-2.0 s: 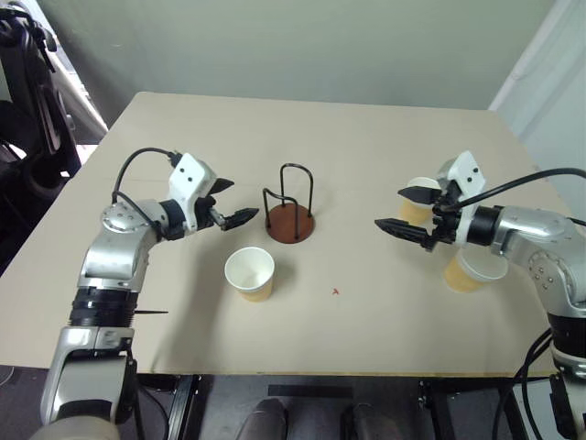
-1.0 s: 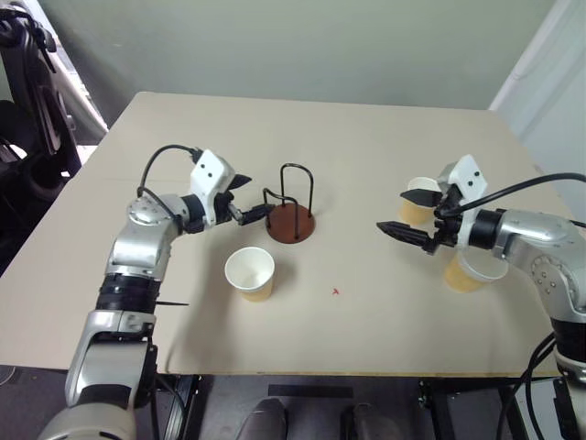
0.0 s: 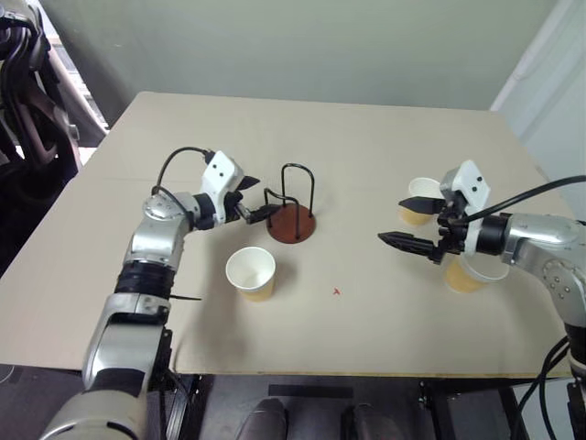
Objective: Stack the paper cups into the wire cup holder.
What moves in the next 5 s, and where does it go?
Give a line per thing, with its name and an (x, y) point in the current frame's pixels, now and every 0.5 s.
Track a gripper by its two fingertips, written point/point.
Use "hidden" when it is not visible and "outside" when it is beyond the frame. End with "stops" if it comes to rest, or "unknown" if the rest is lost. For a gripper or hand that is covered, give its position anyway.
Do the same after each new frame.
wire cup holder with wooden base: (289, 209) (301, 213) (327, 219) (360, 233) (365, 260) (363, 268) (362, 275) (360, 275) stops
left gripper: (260, 181)/(282, 206) (290, 205)/(296, 212) (320, 213)/(323, 217) (357, 223)/(359, 227) (363, 249)/(363, 255) (361, 256)/(362, 261) (362, 254)/(354, 278) (358, 239)/(354, 275) (351, 223)/(351, 259) (347, 215)/(346, 252) (339, 226)/(332, 264)
right gripper: (398, 203)/(377, 235) (404, 205)/(383, 238) (423, 210)/(401, 243) (437, 218)/(413, 253) (452, 229)/(428, 264) (463, 231)/(439, 269) (463, 228)/(439, 266) (466, 223)/(441, 261) (467, 218)/(442, 256) (469, 212)/(443, 249) (467, 214)/(442, 251)

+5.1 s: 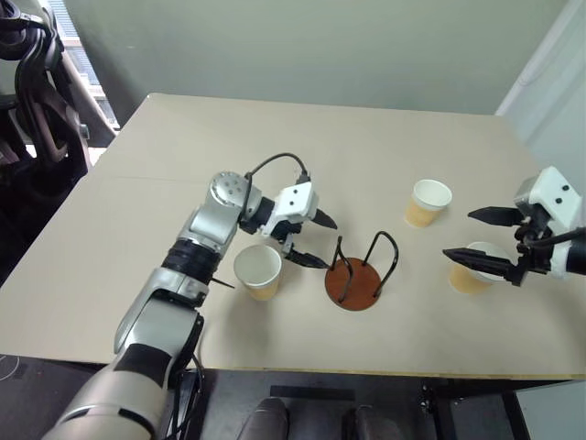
tan paper cup: (425, 202) (425, 202) (425, 202) (425, 202) (425, 202) (426, 203) (429, 203) (424, 185) (403, 204) (385, 234) (365, 256)
left gripper: (338, 228)/(330, 267) (329, 207)/(325, 245) (321, 193)/(319, 232) (313, 181)/(313, 221) (313, 179)/(314, 220) (313, 179)/(315, 220) (312, 182)/(313, 223) stops
right gripper: (467, 214)/(442, 251) (461, 214)/(437, 252) (453, 200)/(430, 237) (447, 192)/(426, 228) (437, 189)/(420, 223) (429, 199)/(417, 225) (426, 206)/(419, 214) (428, 188)/(417, 199) (409, 211)/(396, 225) (389, 242)/(381, 256) (364, 236)/(363, 263)

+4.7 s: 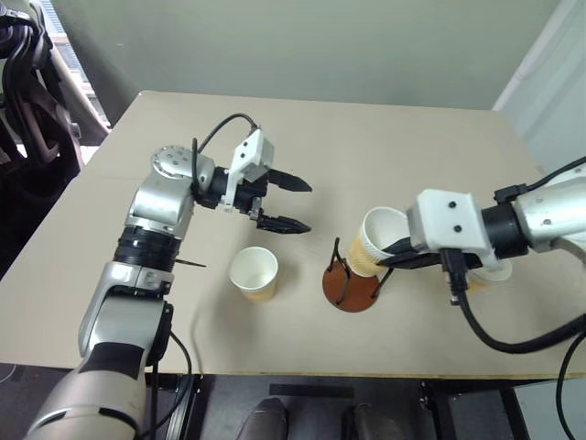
tan paper cup: (377, 241) (356, 266) stops
tan paper cup: (254, 273) (254, 273) (254, 273) (254, 273) (254, 273) (254, 273) (264, 257) (290, 222) (317, 202) (342, 205) (362, 213)
left gripper: (312, 190)/(311, 230) (312, 184)/(313, 223) (299, 171)/(296, 222) (262, 228)/(251, 278) (259, 245)/(249, 287) (257, 262)/(246, 296) (267, 260)/(264, 275) (290, 229)/(291, 237) (314, 208)/(319, 216) (338, 207)/(342, 219) (357, 214)/(360, 227)
right gripper: (381, 250)/(375, 264) (353, 227)/(354, 263) (351, 196)/(344, 231) (360, 218)/(357, 254) (359, 221)/(357, 257) (359, 224)/(357, 260) (371, 228)/(367, 262) (397, 237)/(390, 265) (421, 237)/(413, 266) (438, 219)/(428, 253) (439, 217)/(429, 254)

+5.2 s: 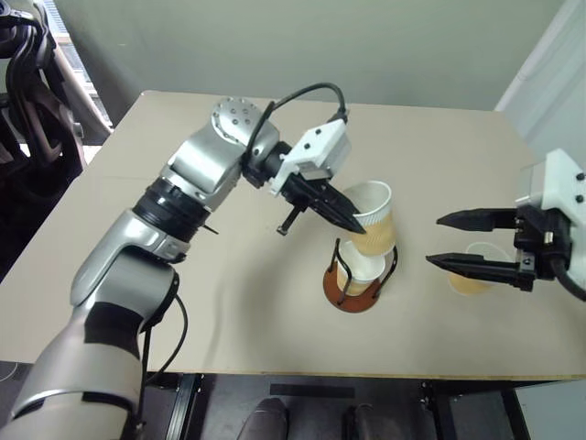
tan paper cup: (369, 217) (362, 230) (362, 238) (358, 244) (356, 249) (354, 255) stops
tan paper cup: (479, 268) (479, 268) (479, 268) (479, 268) (479, 268) (479, 268) (479, 268) (479, 268) (481, 267) (464, 231) (447, 195)
left gripper: (363, 219)/(366, 232) (357, 231)/(359, 245) (356, 240)/(357, 253) (365, 220)/(361, 244) (378, 195)/(368, 233) (391, 169)/(375, 221) (354, 187)/(343, 236) (334, 174)/(330, 223) (324, 185)/(320, 233) (319, 184)/(316, 231) (313, 183)/(312, 229)
right gripper: (436, 221)/(426, 258) (434, 224)/(423, 259) (433, 221)/(422, 257) (432, 222)/(421, 256) (431, 223)/(419, 255) (429, 224)/(417, 255) (461, 241)/(446, 267) (482, 258)/(470, 284) (475, 265)/(467, 279) (461, 234)/(453, 246) (447, 202)/(439, 213)

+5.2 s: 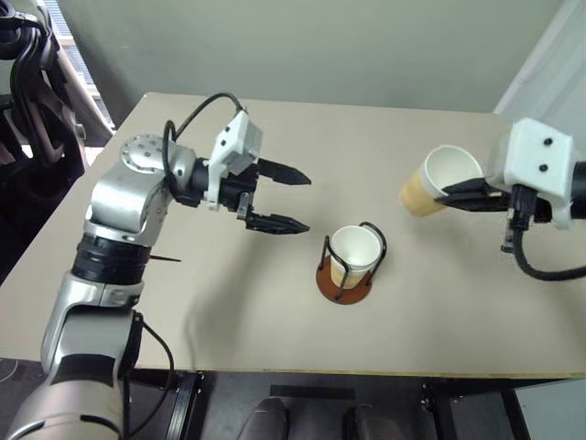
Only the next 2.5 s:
tan paper cup: (440, 181) (400, 188) (374, 219) (368, 234) (356, 248) (354, 249)
left gripper: (311, 182)/(310, 228) (315, 187)/(311, 233) (316, 189)/(312, 234) (316, 189)/(312, 234) (317, 187)/(314, 232) (312, 162)/(320, 202)
right gripper: (441, 190)/(433, 200) (405, 198)/(398, 210) (379, 228)/(375, 239) (372, 236)/(372, 251) (364, 208)/(363, 241) (393, 168)/(381, 193)

